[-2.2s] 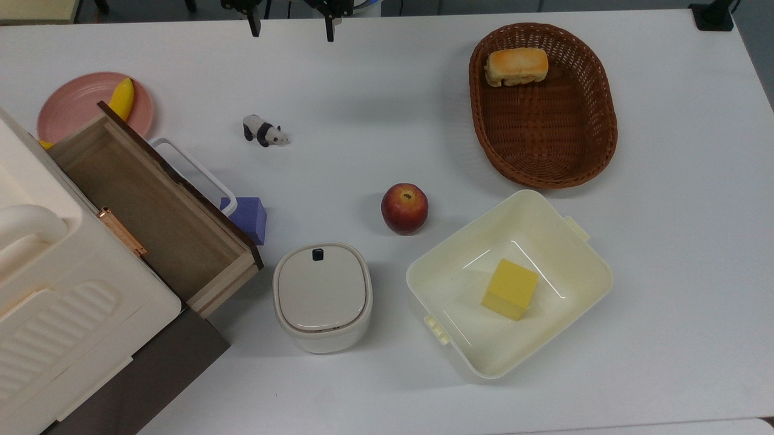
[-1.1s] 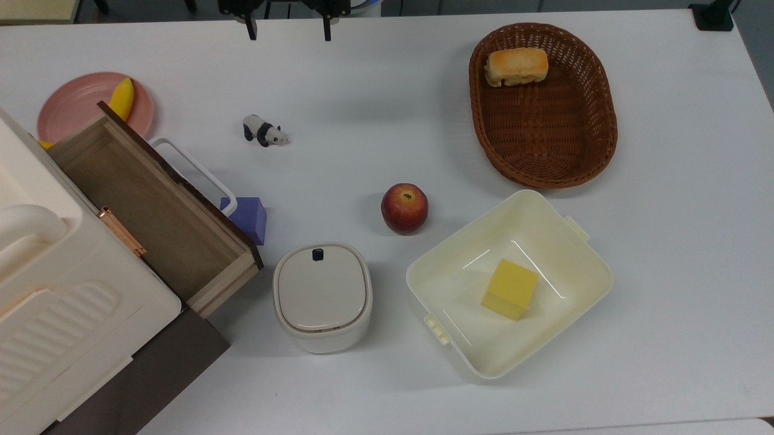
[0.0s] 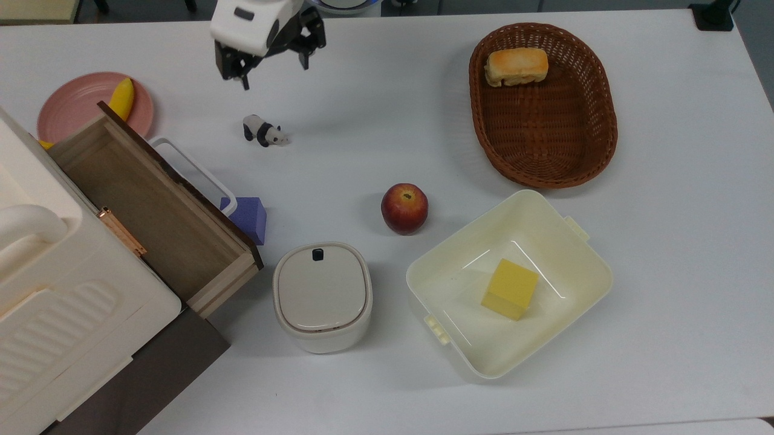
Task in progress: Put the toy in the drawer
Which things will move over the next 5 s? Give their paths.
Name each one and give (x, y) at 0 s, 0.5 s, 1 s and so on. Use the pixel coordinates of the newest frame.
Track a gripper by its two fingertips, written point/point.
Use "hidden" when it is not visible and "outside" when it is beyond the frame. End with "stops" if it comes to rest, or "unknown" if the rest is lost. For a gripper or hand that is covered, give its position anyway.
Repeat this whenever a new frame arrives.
black and white toy panda: (265, 130) (265, 130) (265, 130) hidden hidden hidden (270, 152) (267, 156) (249, 156) (176, 148) (130, 159)
gripper: (247, 83)/(301, 65) (221, 120)/(266, 94) (227, 133)/(266, 103) (241, 142)/(276, 110) (249, 138)/(265, 123) (250, 138)/(264, 125) (250, 152)/(268, 141) (253, 164)/(276, 155) (236, 163)/(263, 155) (159, 148)/(189, 145) (118, 156)/(148, 157)

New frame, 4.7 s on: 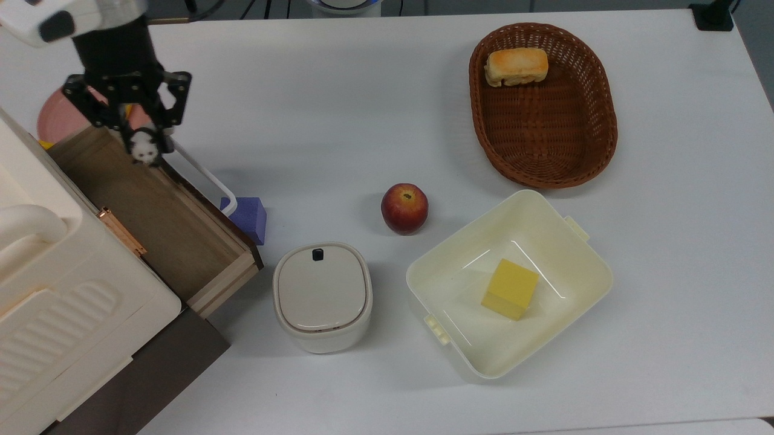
black and white toy panda: (144, 145) (123, 166) (123, 177) (126, 182) (135, 198) (140, 208) stops
gripper: (133, 149)/(164, 149) (114, 166)/(143, 168) (113, 179)/(141, 182) (116, 183)/(144, 186) (108, 181)/(147, 184) (94, 175)/(162, 180) (139, 170)/(208, 177) (183, 137)/(253, 141) (256, 75)/(323, 82) (234, 60)/(299, 75) (231, 60)/(297, 72)

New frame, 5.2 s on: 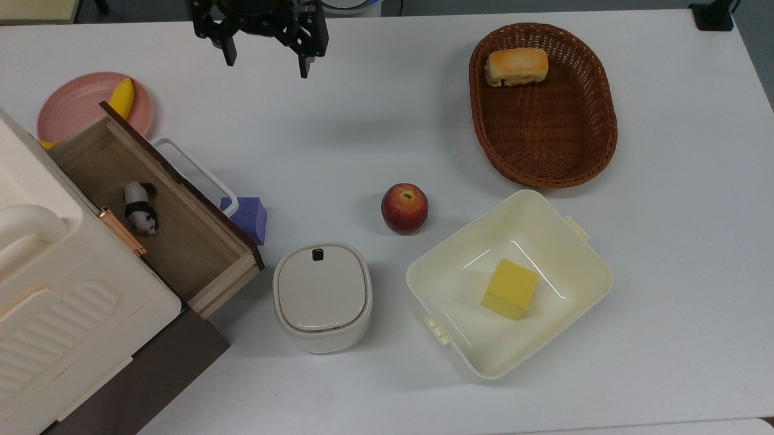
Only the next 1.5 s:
gripper: (234, 61)/(301, 72) (234, 62)/(302, 71) (244, 63)/(312, 70) (250, 57)/(318, 62)

